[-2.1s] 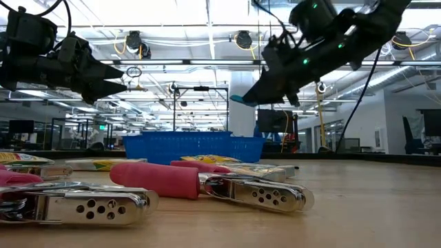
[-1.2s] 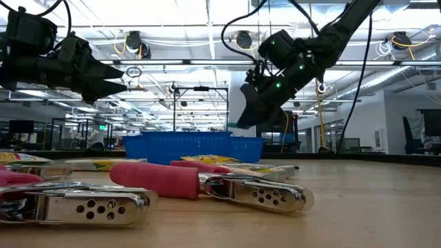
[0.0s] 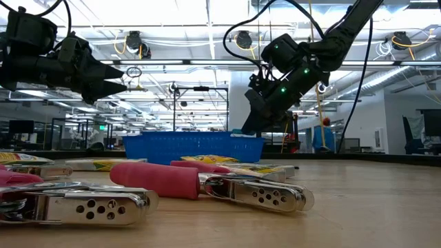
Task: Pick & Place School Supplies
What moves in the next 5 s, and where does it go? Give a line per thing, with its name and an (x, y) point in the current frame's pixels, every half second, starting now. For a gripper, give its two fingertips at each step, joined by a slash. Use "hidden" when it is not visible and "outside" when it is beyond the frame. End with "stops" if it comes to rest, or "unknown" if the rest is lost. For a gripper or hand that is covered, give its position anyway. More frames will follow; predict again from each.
robot's right gripper: (251, 123)/(254, 123) (249, 121)/(253, 122) (246, 104)/(253, 107) (269, 74)/(273, 79) (318, 62)/(316, 69) (339, 72)/(336, 79) (352, 70)/(344, 79) (352, 59)/(342, 69) (358, 58)/(345, 69) (357, 73)/(345, 82) (357, 74)/(346, 82)

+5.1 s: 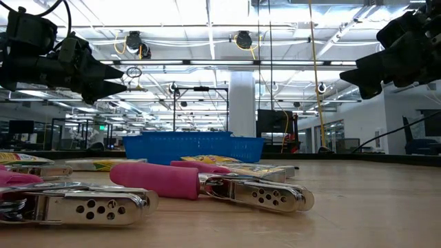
thick yellow and green crayon box: (17, 161) (17, 161) (17, 161) (17, 161) (17, 161) (17, 161) (17, 161) (25, 158) (62, 116) (149, 49) (186, 26)
robot's left gripper: (127, 89)/(124, 76) (127, 87)/(125, 72) (134, 66)/(127, 44) (98, 69)/(94, 43) outside outside outside outside (41, 124)/(49, 119) (144, 63)/(145, 48) (210, 13)/(211, 1)

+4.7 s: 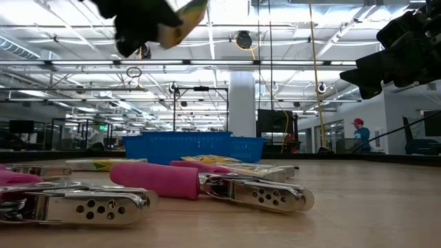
thick yellow and green crayon box: (183, 23) (188, 28) (192, 34) (189, 50) (174, 80) (164, 101) (162, 115) (162, 128) hidden hidden hidden
robot's left gripper: (180, 36)/(181, 20) (217, 13)/(219, 4) (206, 40)/(212, 38) (189, 61)/(195, 61) (171, 94)/(178, 94) (165, 111)/(172, 109) (157, 125)/(164, 125) (156, 137)/(163, 137) (153, 137)/(165, 137) (168, 106)/(180, 103) (176, 54)/(181, 41)

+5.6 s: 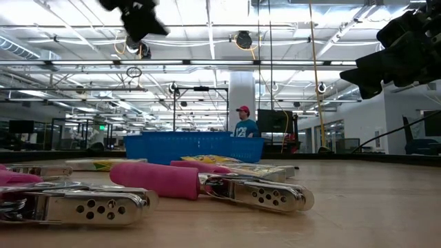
slim yellow and white crayon box: (106, 165) (106, 165) (107, 165) (108, 165) (108, 165) (109, 165) (112, 165) (119, 150) (134, 121) (179, 46) (207, 23)
robot's left gripper: (164, 36)/(152, 10) (111, 105)/(95, 100) (102, 147)/(84, 153) (101, 159)/(83, 170) (93, 173)/(73, 180) (91, 175)/(70, 181) (96, 176)/(86, 180) (101, 171)/(92, 174) (123, 128)/(116, 125) (179, 57)/(176, 47) (206, 33)/(208, 28)

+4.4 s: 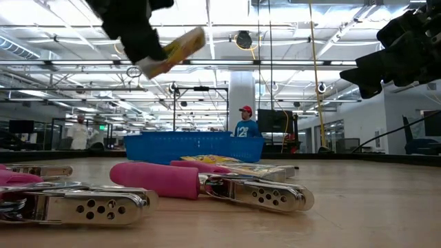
slim yellow and white crayon box: (172, 53) (207, 19) (204, 41) (178, 68) (157, 91) (159, 109) (158, 125) hidden hidden hidden hidden
robot's left gripper: (168, 67)/(165, 57) (203, 33)/(205, 28) (201, 51)/(206, 50) (170, 72)/(177, 72) (147, 96)/(156, 95) (152, 114)/(161, 113) (152, 130)/(161, 129) (150, 140)/(159, 140) (150, 140)/(160, 140) (148, 141)/(162, 141) (156, 119)/(169, 116)

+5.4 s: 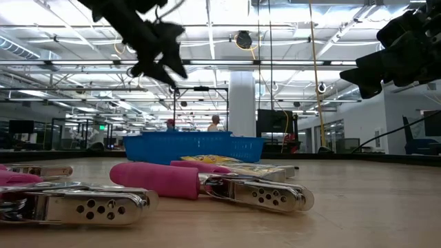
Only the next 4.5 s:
slim yellow and white crayon box: (260, 170) (260, 170) (260, 170) (260, 170) (260, 170) (260, 170) (261, 170) (267, 164) (277, 133) (260, 86)
robot's left gripper: (177, 85)/(187, 78) (184, 12)/outside outside (156, 16)/(149, 2) (155, 26)/(149, 12) (155, 27)/(150, 13) (155, 27)/(150, 12) (155, 26)/(150, 11) (157, 18)/outside (187, 41)/(189, 21)
robot's right gripper: (357, 73)/(346, 82) (357, 73)/(346, 82) (354, 59)/(343, 70) (344, 33)/(336, 50) (321, 22)/(314, 41) (275, 102)/(276, 109) (270, 163)/(278, 159) (302, 181)/(304, 173) (300, 129)/(299, 126) (270, 80)/(272, 72)

